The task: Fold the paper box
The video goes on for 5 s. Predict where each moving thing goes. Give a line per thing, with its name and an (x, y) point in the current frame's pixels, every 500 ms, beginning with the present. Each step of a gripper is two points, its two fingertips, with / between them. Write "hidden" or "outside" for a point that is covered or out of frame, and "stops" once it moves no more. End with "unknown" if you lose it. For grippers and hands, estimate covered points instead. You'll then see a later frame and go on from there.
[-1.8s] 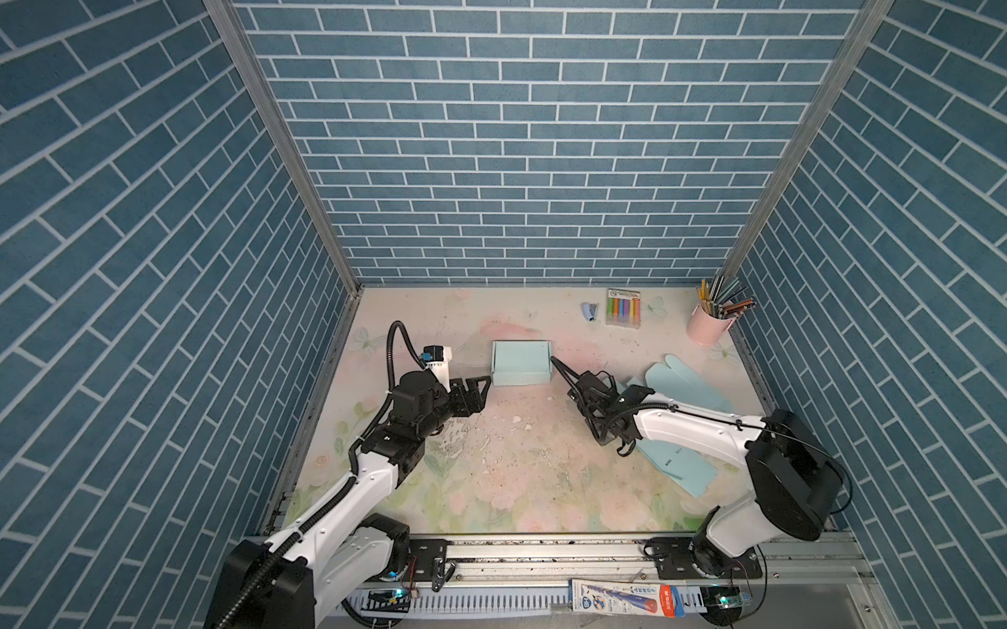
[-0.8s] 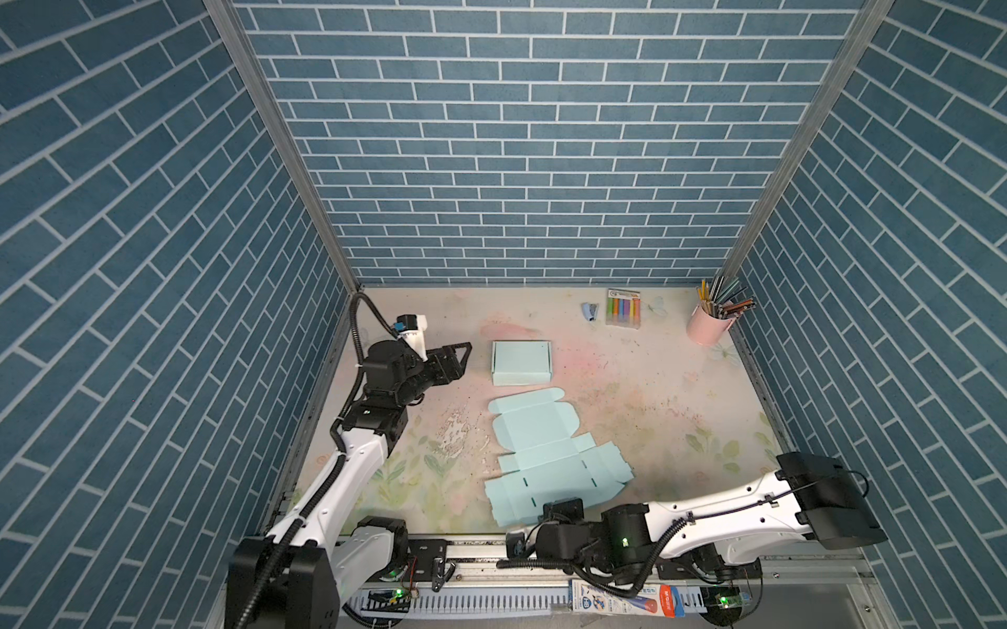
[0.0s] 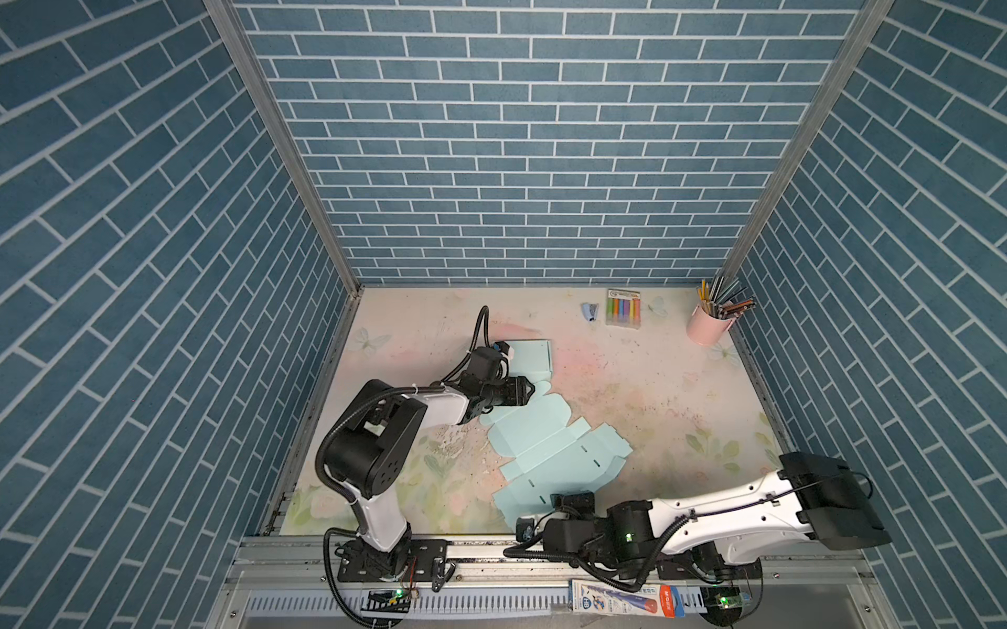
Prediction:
small closed light blue box: (522, 360) (523, 343) (523, 330) stops
robot's left gripper: (515, 388)/(534, 388) (525, 365)/(543, 364) (527, 346)/(545, 344) (516, 358)/(539, 359) (508, 360)/(533, 364) (494, 368)/(520, 375) (494, 391)/(518, 397) (494, 419)/(516, 423) (495, 418)/(517, 424) (496, 419)/(518, 424) (505, 422)/(516, 425)
robot's right gripper: (553, 516)/(553, 494) (553, 494)/(573, 460) (582, 472)/(610, 460) (582, 501)/(603, 507) (579, 493)/(597, 501) (605, 473)/(610, 475) (609, 431)/(617, 432) (603, 436)/(628, 442) (599, 451)/(614, 457) (604, 451)/(606, 452) (608, 423)/(609, 423)

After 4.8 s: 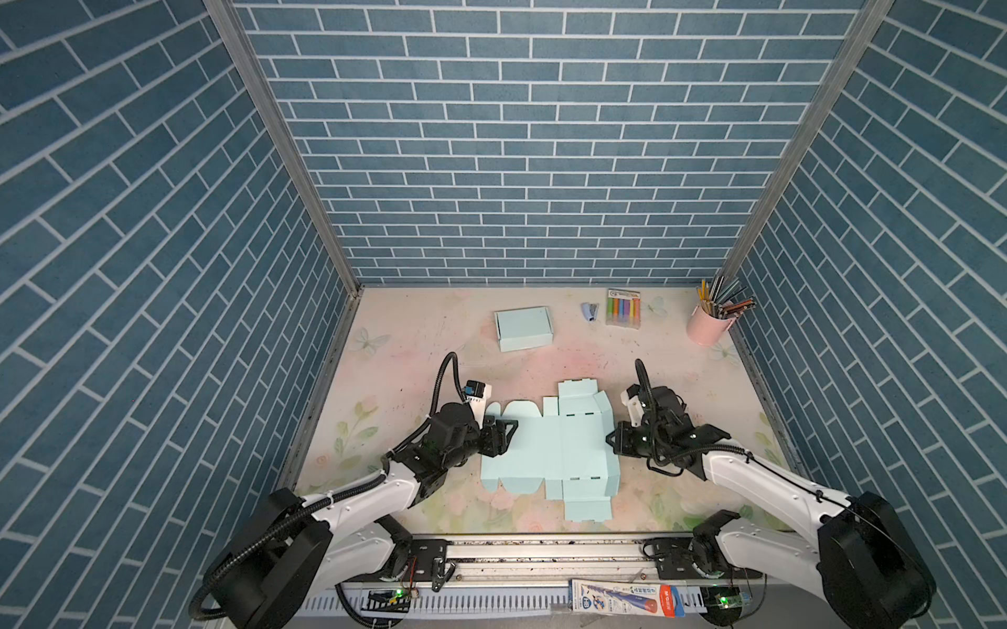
robot's left gripper: (496, 419)/(517, 424) (520, 413)/(520, 413) (529, 389)/(529, 389) (534, 397)/(534, 397) (548, 410)/(548, 410) (517, 393)/(517, 393) (524, 388)/(524, 388) (530, 406)/(530, 406) (491, 389)/(491, 389) (518, 414)/(518, 414) (530, 442)/(530, 442)
robot's right gripper: (608, 439)/(609, 439) (605, 415)/(607, 414) (605, 405)/(606, 404) (592, 403)/(593, 402) (586, 400)/(587, 399) (579, 406)/(580, 405) (571, 408)/(571, 407) stops

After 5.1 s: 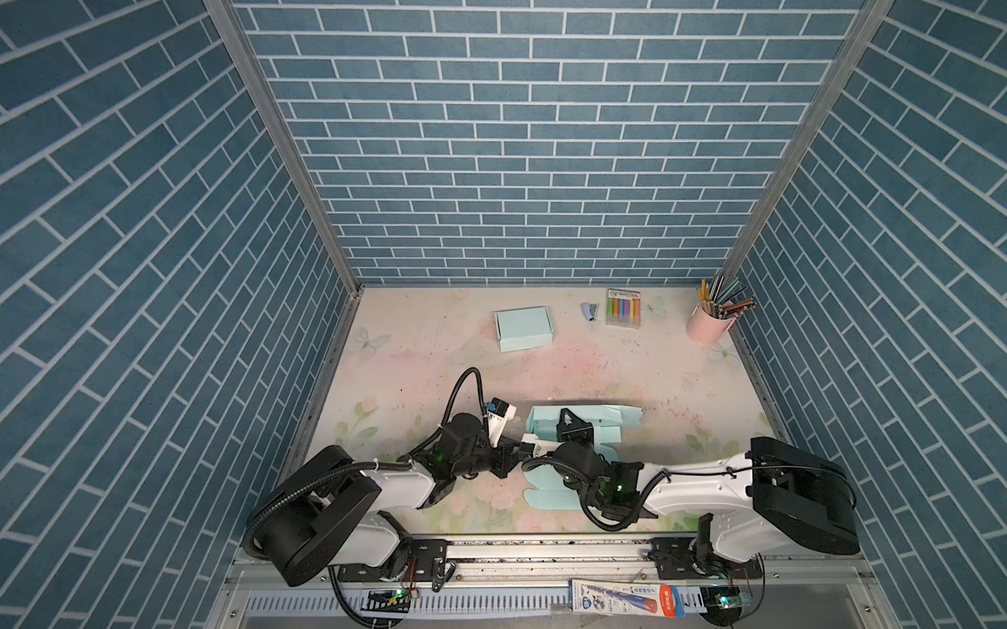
robot's left gripper: (528, 448)/(531, 450) (525, 444)/(533, 449) (491, 416)/(498, 417) (521, 429)/(526, 431) (518, 445)/(524, 448) (512, 452)/(519, 455) (520, 456)/(528, 461) (519, 460)/(525, 464) (514, 454)/(522, 458) (509, 450)/(516, 453) (488, 443)/(494, 444)

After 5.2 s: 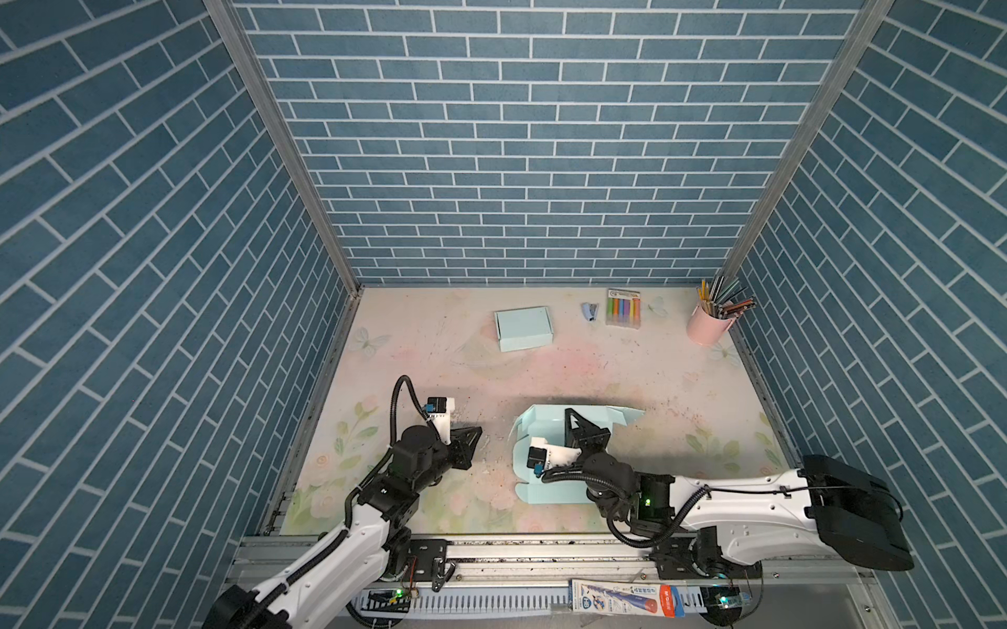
light blue paper box blank: (565, 448) (568, 452) (570, 454) (571, 455) (570, 458) (570, 462) (569, 463) (568, 464) (559, 472) (549, 473) (550, 473)
robot's left gripper: (477, 430)/(482, 431) (519, 435)/(524, 438) (517, 444)/(526, 451) (524, 441)/(536, 451) (529, 433)/(541, 444) (531, 428)/(543, 439) (539, 427)/(544, 432) stops
robot's right gripper: (568, 411)/(569, 410) (567, 414)/(567, 412) (563, 419)/(564, 418) (563, 425)/(563, 423) (563, 427)/(563, 424) (562, 429)/(562, 426) (561, 430)/(561, 426) (559, 431)/(559, 427) (551, 445)/(552, 432) (554, 433)/(574, 410) (552, 421)/(569, 413)

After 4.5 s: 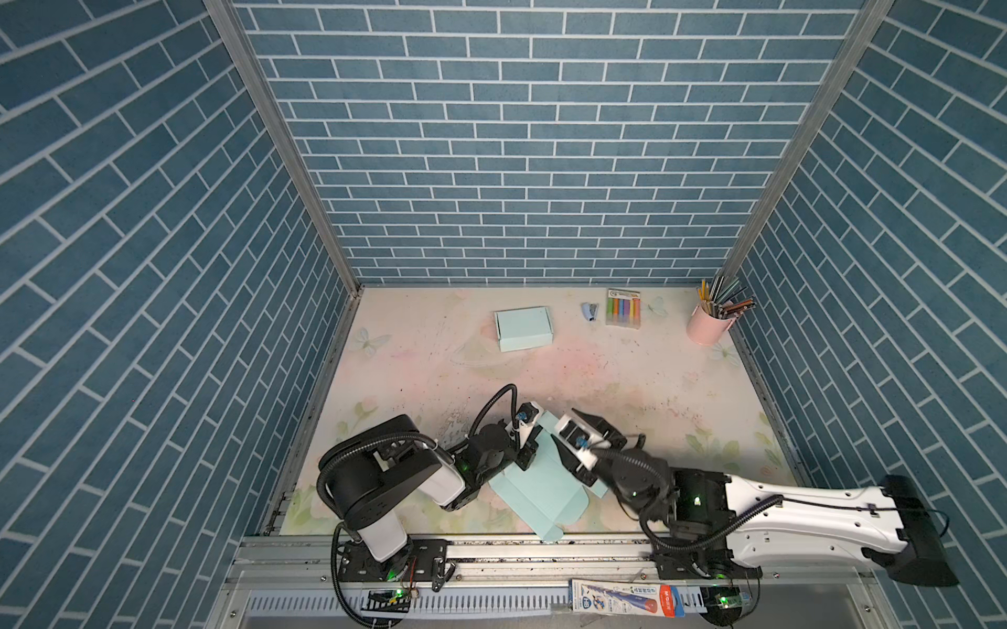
light blue paper box blank: (549, 473) (550, 473) (551, 474) (549, 476) (548, 476) (550, 475) (548, 461) (541, 448) (536, 444) (523, 430) (512, 417)
robot's left gripper: (541, 424)/(543, 426) (540, 423)/(542, 425) (537, 422)/(540, 424) (537, 422)/(543, 426) (536, 428)/(543, 435) (537, 429)/(538, 430) (526, 414)/(527, 414) (517, 405)/(518, 405) (512, 401)/(514, 401) (479, 383)/(481, 383) (481, 385)/(482, 385)
robot's right gripper: (554, 433)/(574, 410) (552, 421)/(569, 413) (543, 433)/(555, 429) (543, 434)/(556, 430) (544, 436)/(557, 431) (542, 436)/(560, 426) (569, 413)/(573, 411) (589, 424)/(590, 424) (570, 417)/(572, 416) (575, 409)/(582, 402) (564, 412)/(566, 409)

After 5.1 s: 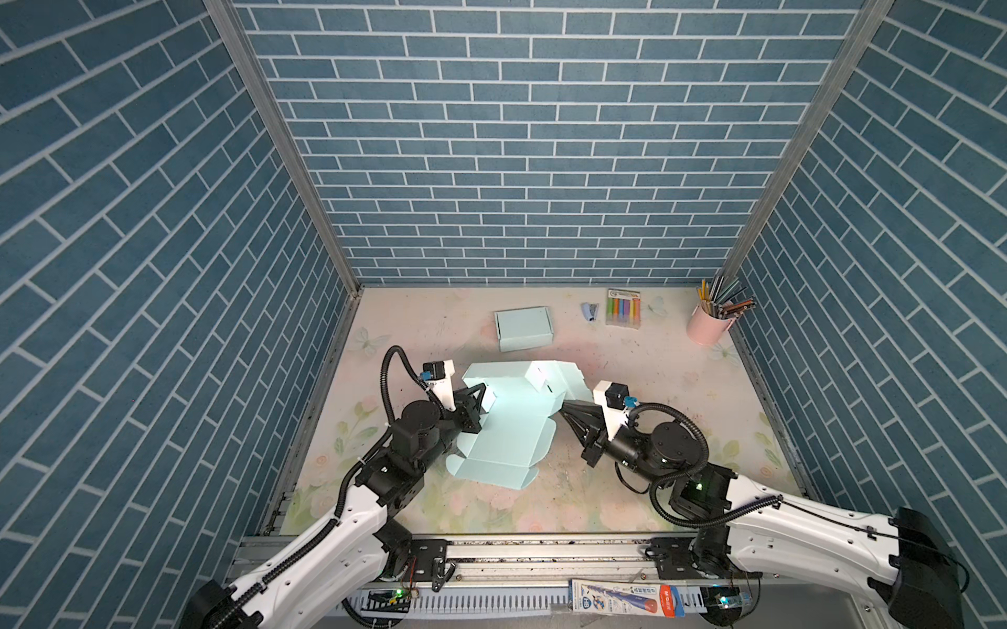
light blue paper box blank: (513, 418) (510, 423) (497, 421) (501, 434) (504, 438) (505, 441) stops
robot's left gripper: (483, 386)/(484, 386) (483, 392)/(484, 392) (467, 393)/(468, 393) (484, 401)/(485, 401) (491, 403)/(492, 404) (488, 405)/(489, 405) (491, 409)/(493, 409) stops
robot's right gripper: (560, 407)/(562, 404) (547, 401)/(550, 399) (584, 398)/(597, 384) (573, 417)/(586, 394) (553, 433)/(560, 406) (537, 417)/(551, 395) (544, 422)/(563, 398) (562, 431)/(579, 402) (556, 448)/(570, 412) (554, 437)/(571, 407) (552, 430)/(567, 409)

